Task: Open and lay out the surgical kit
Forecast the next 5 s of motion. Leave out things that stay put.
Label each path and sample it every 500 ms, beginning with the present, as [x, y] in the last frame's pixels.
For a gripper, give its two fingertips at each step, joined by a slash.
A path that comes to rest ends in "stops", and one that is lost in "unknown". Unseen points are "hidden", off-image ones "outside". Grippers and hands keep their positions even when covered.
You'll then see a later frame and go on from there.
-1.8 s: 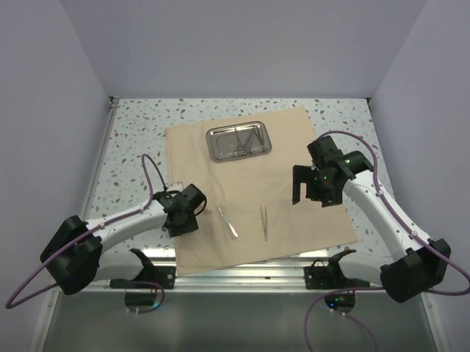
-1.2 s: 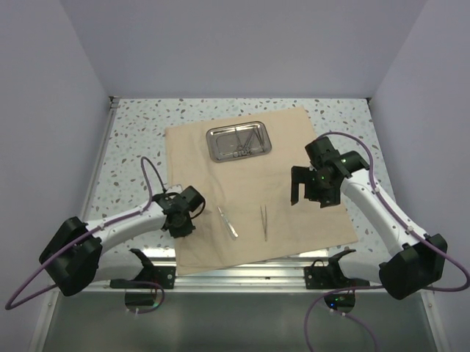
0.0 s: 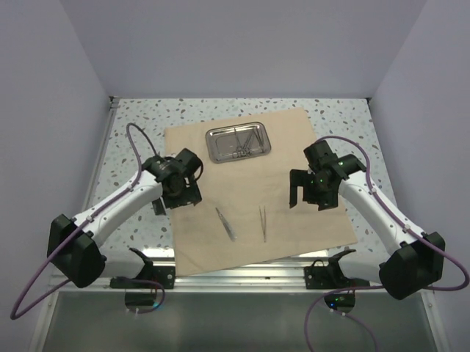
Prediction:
beige cloth wrap: [253, 191] [253, 191] [251, 190] [240, 187] [235, 186] stops
flat steel scalpel handle: [226, 224] [226, 224] [222, 222] [204, 214] [198, 211] stops
thin steel tweezers: [263, 224] [263, 224] [259, 223] [242, 221] [234, 220] stops
steel scissors: [247, 144] [247, 144] [246, 144] [243, 142] [242, 141] [242, 141] [242, 141] [242, 141] [240, 141] [232, 140] [233, 140]
ring-handled steel forceps: [244, 144] [244, 144] [243, 144] [239, 143] [238, 142] [237, 142] [237, 142] [237, 142] [235, 140] [226, 140] [223, 140]
slim steel scalpel handle: [215, 145] [215, 145] [214, 144] [211, 138] [210, 136] [210, 136] [210, 136] hidden hidden hidden hidden
robot's left gripper: [166, 213]/[192, 204] [154, 186]/[173, 178] [168, 175]/[173, 174] [164, 155]/[164, 155] [150, 159]/[166, 152] [211, 115]/[221, 113] [244, 128]/[252, 128] [243, 136]/[250, 137] [242, 137]/[242, 137] [229, 137]/[229, 137] [229, 140]/[233, 141]
robot's right gripper: [291, 206]/[318, 208] [293, 203]/[320, 205] [293, 199]/[320, 202] [294, 197]/[322, 201] [294, 195]/[321, 199] [297, 191]/[325, 196] [307, 193]/[335, 199] [312, 195]/[340, 201] [311, 196]/[339, 202] stops

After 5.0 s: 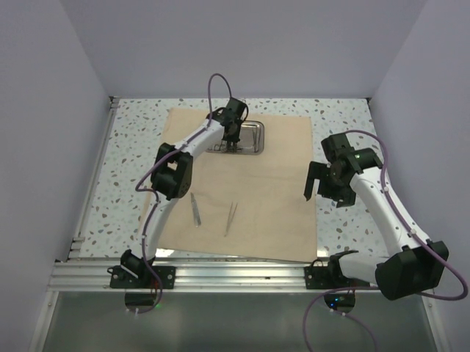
steel scissors: [233, 140] [233, 140] [241, 143] [255, 170] [272, 215] [276, 225] stops
robot's left gripper: [229, 140]/[233, 141] [231, 141]/[231, 141] [231, 136]/[231, 136] [280, 205]/[280, 205] [266, 214]/[291, 216] [215, 145]/[233, 143] [212, 139]/[223, 139] [220, 136]/[230, 137] [224, 139]/[229, 139] stops
robot's right gripper: [308, 198]/[336, 205] [309, 198]/[337, 205] [310, 177]/[338, 185] [313, 170]/[342, 179] [313, 179]/[342, 188] [295, 149]/[321, 161] [293, 137]/[317, 150] [291, 149]/[315, 162] [291, 155]/[316, 167] stops

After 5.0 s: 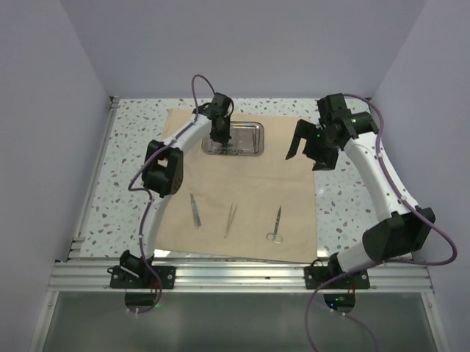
ring-handled steel forceps: [224, 141] [224, 141] [224, 141] [224, 141] [224, 141] [224, 141] [223, 140] [226, 144] [246, 177] [272, 222] [271, 221]
robot's left gripper: [225, 142]/[227, 142] [223, 123]/[223, 123] [219, 147]/[221, 147] [219, 148]/[222, 148] [219, 148]/[223, 149] [220, 150]/[224, 151] [221, 149]/[221, 149] [217, 138]/[217, 138] [244, 182]/[244, 182] [266, 227]/[266, 227] [246, 202]/[269, 203]
robot's right gripper: [288, 157]/[313, 168] [287, 159]/[312, 170] [287, 160]/[312, 171] [288, 161]/[312, 171] [288, 160]/[312, 171] [288, 161]/[313, 172] [288, 161]/[313, 172] [288, 158]/[312, 169] [302, 151]/[329, 163] [314, 169]/[341, 182] [311, 182]/[338, 195]

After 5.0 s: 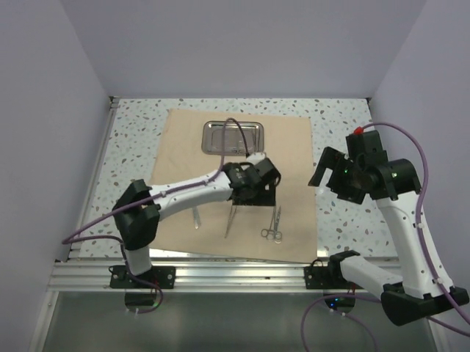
steel scissors: [236, 140] [236, 140] [236, 140] [236, 140] [236, 140] [236, 140] [236, 140] [237, 141] [237, 159] hidden [237, 166]
robot's left gripper: [246, 202]/[269, 203] [225, 144]/[240, 144] [230, 145]/[242, 145] [234, 147]/[243, 147] [235, 150]/[244, 150] [235, 150]/[241, 150] [237, 149]/[237, 149] [236, 146]/[236, 146] [264, 188]/[264, 188] [239, 181]/[255, 179] [228, 158]/[240, 157]
robot's right gripper: [311, 182]/[338, 195] [308, 179]/[335, 192] [309, 178]/[336, 190] [310, 178]/[338, 190] [310, 179]/[339, 189] [311, 179]/[339, 189] [312, 179]/[340, 189] [311, 176]/[339, 186] [314, 178]/[342, 188] [315, 183]/[343, 193] [314, 175]/[342, 186]

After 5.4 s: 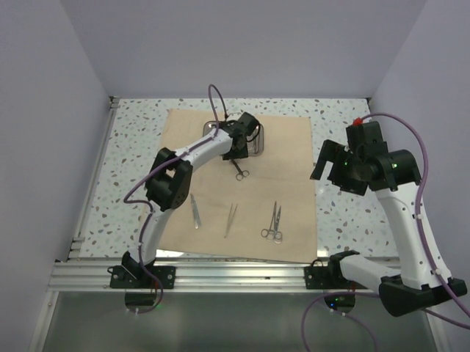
steel scissors: [237, 166] [236, 166] [244, 177] [263, 203] [267, 220] [263, 222] stops
robot's left gripper: [229, 158]/[239, 157] [232, 162]/[236, 161] [234, 160]/[234, 160] [263, 179]/[263, 179] [262, 208]/[283, 209] [223, 145]/[242, 144] [213, 127]/[226, 126] [211, 124]/[223, 123] [211, 128]/[221, 127] [209, 128]/[215, 128] [210, 129]/[210, 129]
robot's right gripper: [313, 176]/[341, 187] [313, 177]/[341, 188] [313, 179]/[341, 189] [315, 175]/[344, 186] [316, 185]/[345, 194] [314, 183]/[343, 193] [307, 178]/[334, 188] [303, 174]/[330, 184] stops

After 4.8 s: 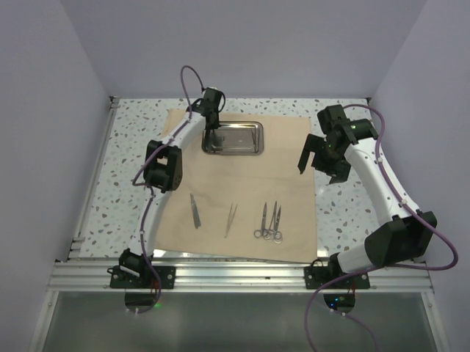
slim steel scalpel handle: [210, 136] [210, 137] [209, 139] [199, 154] [193, 184] [194, 215] [196, 219] stops
robot's left gripper: [209, 129]/[211, 129] [211, 129]/[211, 129] [214, 129]/[214, 129] [209, 118]/[209, 118] [199, 176]/[199, 176] [193, 201]/[198, 201] [185, 183]/[210, 180] [180, 190]/[205, 188] [177, 190]/[201, 188] [169, 191]/[193, 189] [172, 191]/[195, 190]
robot's right gripper: [303, 172]/[330, 181] [301, 170]/[328, 179] [302, 170]/[329, 180] [302, 172]/[329, 182] [298, 168]/[325, 178] [291, 156]/[316, 165] [266, 117]/[275, 121] [259, 134]/[263, 135] [255, 137]/[260, 139] [258, 138]/[258, 138] [255, 125]/[255, 125]

